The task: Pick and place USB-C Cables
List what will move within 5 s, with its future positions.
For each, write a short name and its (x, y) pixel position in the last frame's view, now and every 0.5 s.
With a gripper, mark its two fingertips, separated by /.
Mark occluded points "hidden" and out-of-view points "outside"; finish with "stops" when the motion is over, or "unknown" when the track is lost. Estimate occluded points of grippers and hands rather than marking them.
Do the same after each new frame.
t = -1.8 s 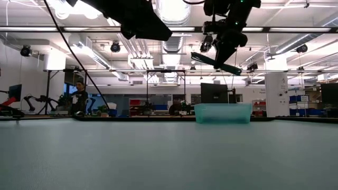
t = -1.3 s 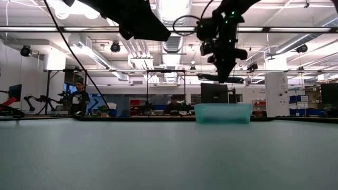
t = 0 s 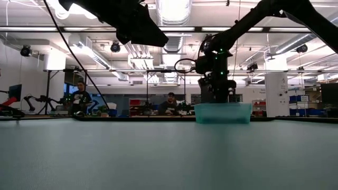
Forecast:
coiled dark USB-C cable: (221, 111) (222, 116) (222, 119) stops
robot's left gripper: (163, 44)/(165, 41) (162, 45)/(165, 41) (162, 45)/(165, 42) (162, 45)/(165, 42) (162, 45)/(165, 42) (162, 45)/(165, 42) (161, 38)/(163, 35) (155, 36)/(156, 33) (129, 45)/(125, 43) (105, 29)/(103, 28) (89, 40)/(88, 40)
robot's right gripper: (217, 114)/(217, 114) (216, 117)/(216, 117) (215, 119)/(215, 119) (215, 119)/(215, 119) (215, 119)/(214, 119) (213, 105)/(213, 105) (200, 86)/(199, 86) (192, 69)/(191, 69) (201, 63)/(200, 64) (219, 60)/(217, 61) (226, 55)/(225, 56)

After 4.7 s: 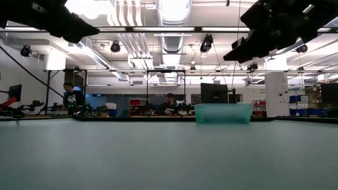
robot's left gripper: (97, 30)/(97, 30) (84, 41)/(84, 41) (79, 42)/(79, 42) (79, 47)/(79, 47) (79, 49)/(79, 49) (80, 52)/(79, 52) stops
robot's right gripper: (223, 58)/(222, 59) (231, 52)/(230, 52) (248, 51)/(247, 52) (261, 48)/(260, 49) (270, 41)/(268, 41) (273, 43)/(270, 43) (272, 49)/(270, 49) stops

